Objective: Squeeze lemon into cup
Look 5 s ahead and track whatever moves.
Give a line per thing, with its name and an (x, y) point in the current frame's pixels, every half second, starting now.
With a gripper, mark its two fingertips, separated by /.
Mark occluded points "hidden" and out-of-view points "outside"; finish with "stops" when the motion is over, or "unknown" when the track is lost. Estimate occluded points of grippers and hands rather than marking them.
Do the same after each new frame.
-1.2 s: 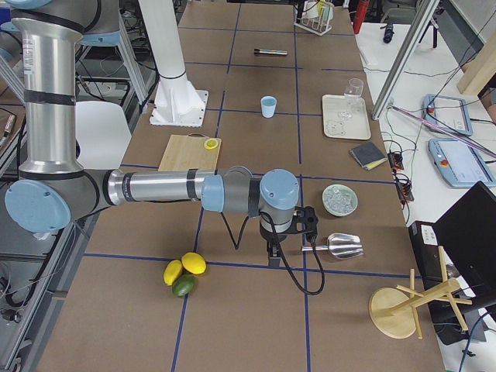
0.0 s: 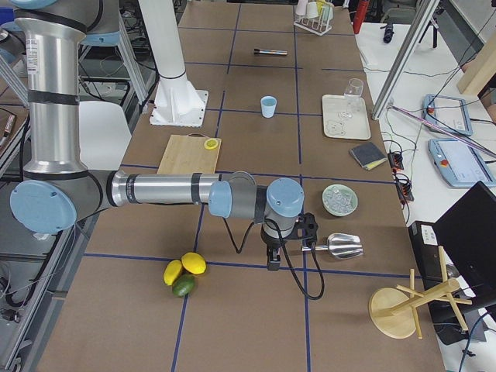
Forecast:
robot's left gripper: outside outside outside outside/(282, 1) stops

